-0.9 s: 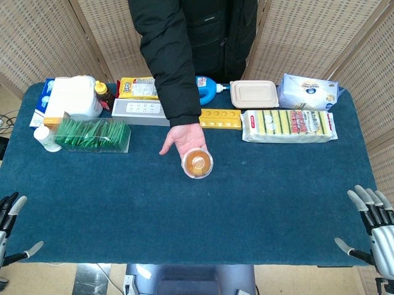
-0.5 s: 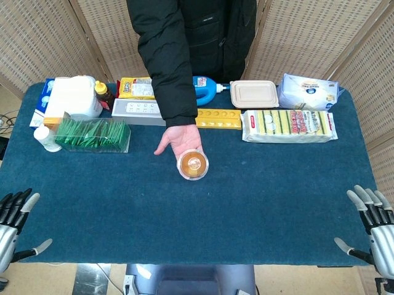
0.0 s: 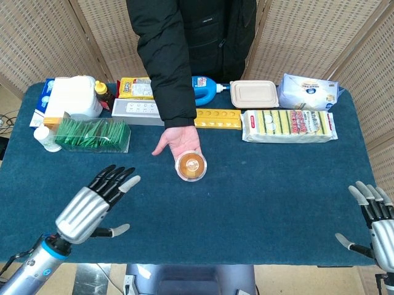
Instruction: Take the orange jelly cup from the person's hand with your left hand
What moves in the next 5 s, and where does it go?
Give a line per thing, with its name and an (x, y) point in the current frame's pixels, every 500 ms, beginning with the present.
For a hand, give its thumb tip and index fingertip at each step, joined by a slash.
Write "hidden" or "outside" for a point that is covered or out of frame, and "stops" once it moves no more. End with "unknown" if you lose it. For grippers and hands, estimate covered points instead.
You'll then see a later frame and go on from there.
orange jelly cup: (191, 166) (187, 167) (183, 168) (181, 165) (182, 164) (181, 166) (165, 174) (146, 171) (145, 168) (150, 169) (151, 169)
left robot hand: (129, 226)/(140, 177) (169, 204)/(180, 157) (191, 188)/(201, 142) (191, 180)/(196, 143) (193, 176)/(194, 147) (192, 179)/(191, 149) (175, 186)/(175, 158) (156, 183)/(156, 158) (154, 178)/(153, 155) (158, 179)/(158, 150) (159, 181)/(161, 142)
person's hand: (153, 154)/(183, 176) (147, 154)/(178, 176) (142, 153)/(174, 175) (138, 151)/(171, 173) (137, 152)/(172, 172) (142, 152)/(177, 171) (162, 152)/(188, 167) (169, 149)/(192, 162) (166, 145)/(191, 159) (165, 142)/(192, 156) (166, 141)/(193, 155)

